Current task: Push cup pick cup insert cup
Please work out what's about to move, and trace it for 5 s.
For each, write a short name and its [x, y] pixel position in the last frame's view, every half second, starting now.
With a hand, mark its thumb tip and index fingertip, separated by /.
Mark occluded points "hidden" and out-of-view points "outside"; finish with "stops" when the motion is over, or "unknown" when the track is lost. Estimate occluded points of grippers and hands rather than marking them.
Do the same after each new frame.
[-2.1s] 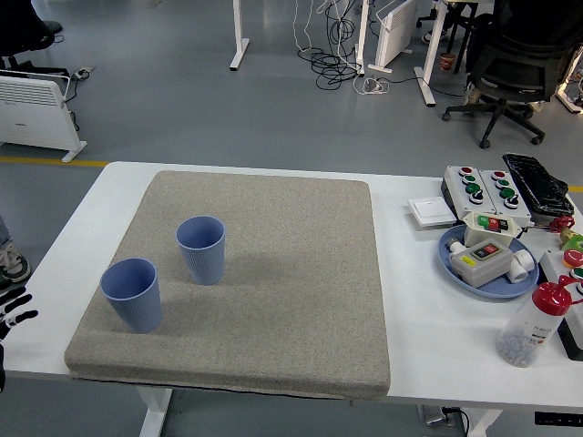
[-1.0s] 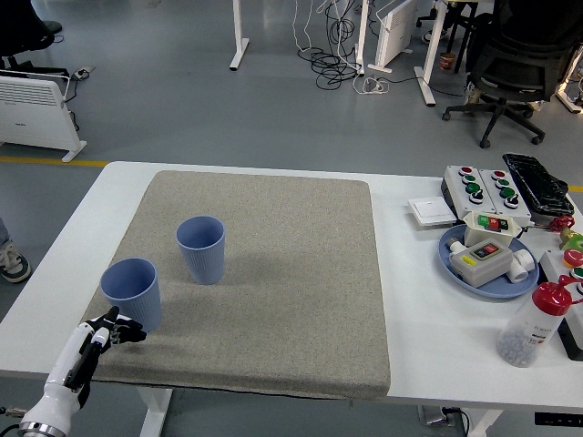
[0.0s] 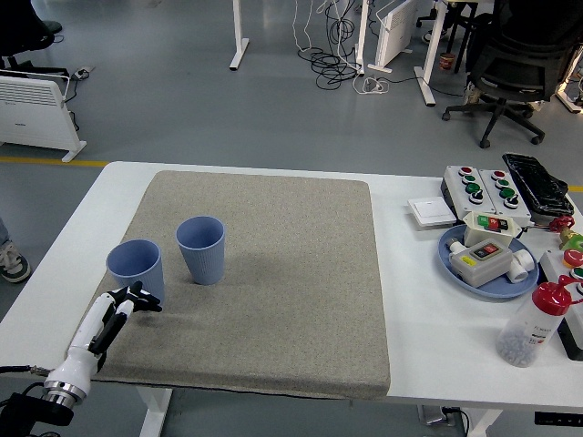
blue ribbed cup: [138, 274] [141, 261] [144, 248] [145, 237] [147, 227] stops
white and black robot hand: [139, 282]/[159, 300] [150, 269]/[167, 287] [159, 252]/[173, 270] [160, 240]/[172, 258] [161, 226]/[173, 244] [160, 216]/[171, 233] [164, 215]/[176, 232] [169, 194]/[181, 212] [174, 162]/[186, 180] [213, 199]/[219, 189] [225, 260]/[234, 206]

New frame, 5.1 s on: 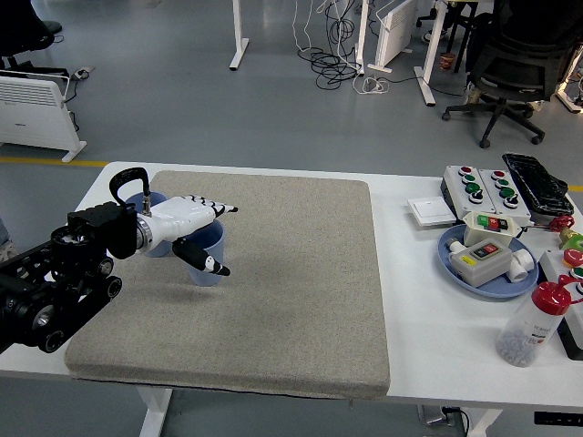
blue ribbed cup: [201, 250] [201, 250] [202, 254] [202, 226] [147, 166] [138, 174] [143, 178] [143, 193] [145, 212] stops
white and black robot hand: [228, 272]/[237, 209] [208, 268]/[226, 218] [209, 270]/[224, 226] [211, 240]/[222, 194] [158, 179]/[163, 130] [149, 187]/[154, 140] [155, 191]/[160, 145] [154, 207]/[159, 160] [158, 204]/[157, 148] [119, 145]/[116, 118] [54, 153]/[62, 143]

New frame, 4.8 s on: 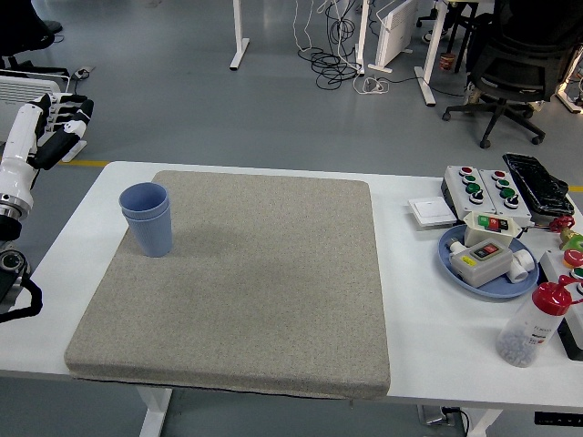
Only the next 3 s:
white and black robot hand: [90, 102]/[86, 97] [0, 229]/[27, 210] [11, 238]/[42, 230] [30, 232]/[60, 225] [31, 229]/[60, 223] stops

